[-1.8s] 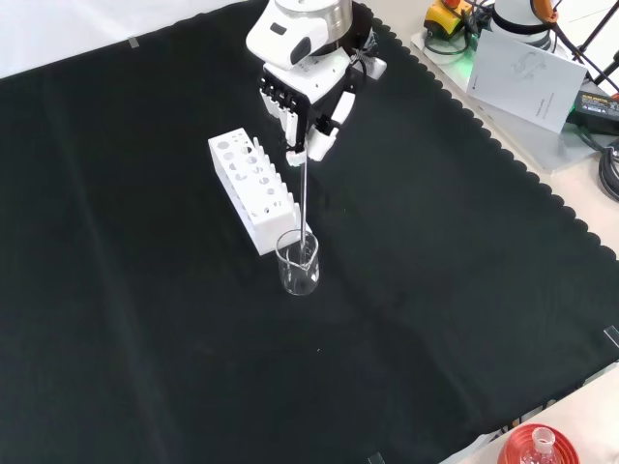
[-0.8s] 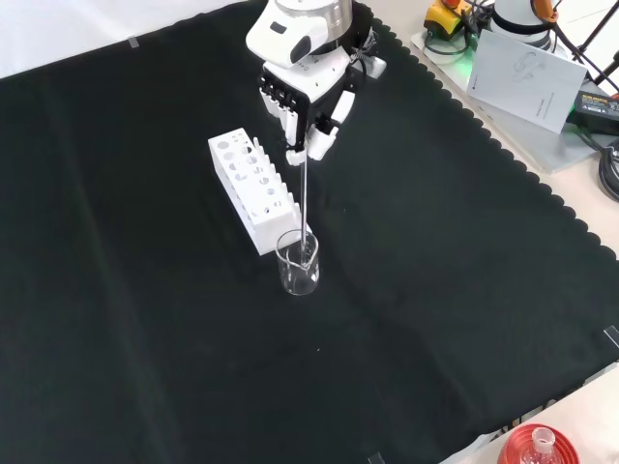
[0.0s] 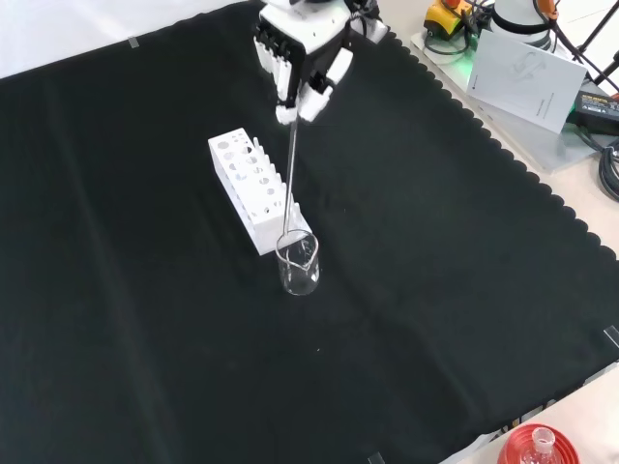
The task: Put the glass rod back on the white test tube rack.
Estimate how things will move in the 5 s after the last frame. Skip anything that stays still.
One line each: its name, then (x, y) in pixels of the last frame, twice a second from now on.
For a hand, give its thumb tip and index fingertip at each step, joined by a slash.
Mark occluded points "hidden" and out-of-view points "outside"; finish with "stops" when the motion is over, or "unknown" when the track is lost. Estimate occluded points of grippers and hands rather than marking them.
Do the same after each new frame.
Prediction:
glass rod: (291, 168) (269, 127) (250, 102) (242, 97) (242, 103) (245, 109) (250, 115) (253, 123) (251, 122) (244, 119) (241, 120)
five-fingered robot hand: (306, 114)/(287, 117) (284, 73)/(264, 73) (265, 48)/(245, 47) (255, 45)/(236, 43) (254, 51)/(235, 50) (257, 59)/(237, 57) (260, 66)/(241, 66) (264, 75)/(246, 75) (260, 73)/(241, 73) (254, 72)/(235, 72) (249, 73)/(230, 72)

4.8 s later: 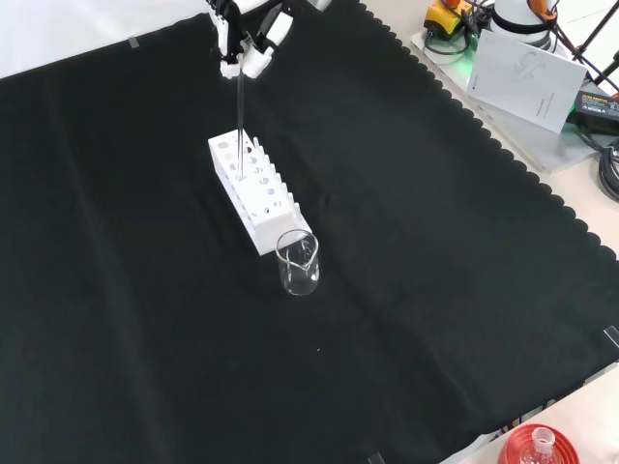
glass rod: (241, 118) (241, 123) (242, 129) (245, 141) (247, 152) (242, 158) (240, 161) (240, 162) stops
five-fingered robot hand: (250, 72)/(231, 71) (247, 75)/(229, 74) (246, 80)/(228, 80) (249, 94)/(231, 96) (250, 107)/(233, 110) (245, 115)/(227, 118) (242, 119)/(225, 122) (241, 121)/(224, 124) (242, 125)/(225, 128) stops

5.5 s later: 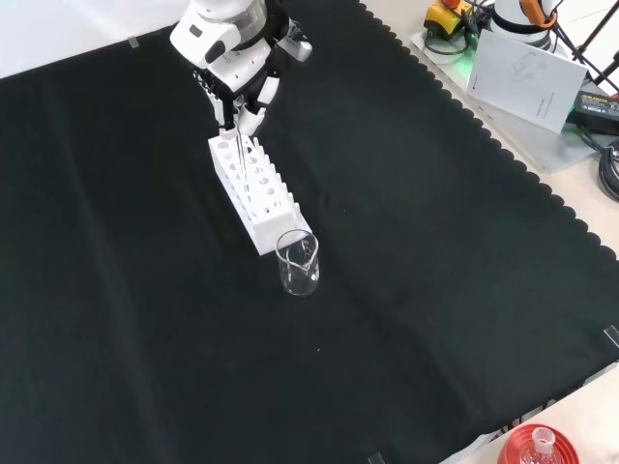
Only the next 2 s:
five-fingered robot hand: (246, 130)/(228, 133) (249, 127)/(224, 127) (254, 121)/(207, 125) (258, 103)/(204, 105) (261, 81)/(205, 80)

